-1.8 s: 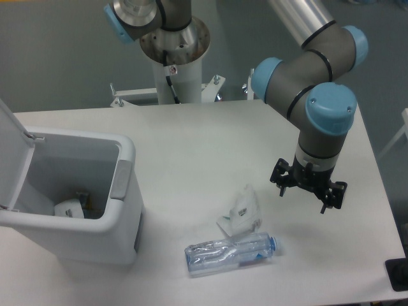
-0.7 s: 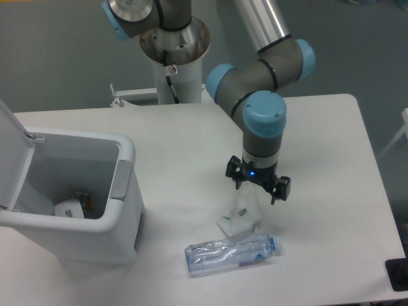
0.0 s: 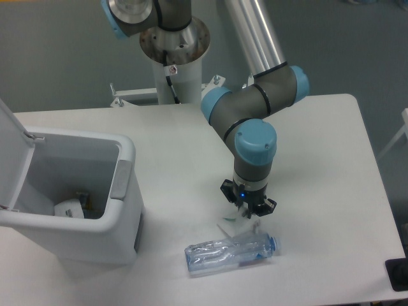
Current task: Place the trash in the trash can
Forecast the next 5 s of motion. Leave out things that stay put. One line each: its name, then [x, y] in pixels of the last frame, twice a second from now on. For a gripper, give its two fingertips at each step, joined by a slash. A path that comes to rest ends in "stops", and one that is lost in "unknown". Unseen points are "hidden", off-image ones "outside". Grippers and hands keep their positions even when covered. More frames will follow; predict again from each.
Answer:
crumpled white plastic wrapper: [240, 216] [235, 215] [230, 206] [171, 199] [112, 191] [82, 190] [87, 196] [93, 201] stops
gripper: [246, 215]/[246, 215] [253, 212]/[253, 212] [248, 204]/[248, 204] [221, 190]/[221, 190] [119, 153]/[110, 147] [92, 162]/[55, 129] [164, 208]/[123, 179] [245, 256]/[210, 230] [233, 265]/[206, 237] [210, 270]/[187, 241] [207, 277]/[185, 248]

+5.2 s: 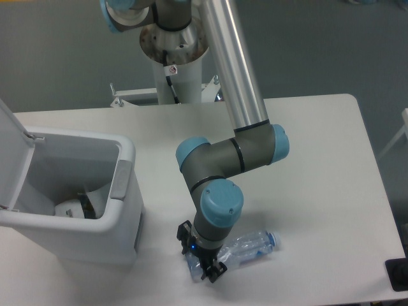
clear plastic bottle: [231, 254] [238, 247] [239, 245] [228, 244] [218, 225] [184, 187] [133, 147] [70, 158] [44, 167] [79, 197] [85, 203]
gripper: [206, 280]/[186, 253] [201, 275]/[191, 261] [224, 271]/[211, 259] [212, 268]/[194, 255] [211, 242]/[190, 225] [184, 203]/[161, 183] [126, 149]/[106, 121] [55, 169]/[37, 139] [11, 184]/outside [27, 197]/outside [80, 186]/[45, 131]

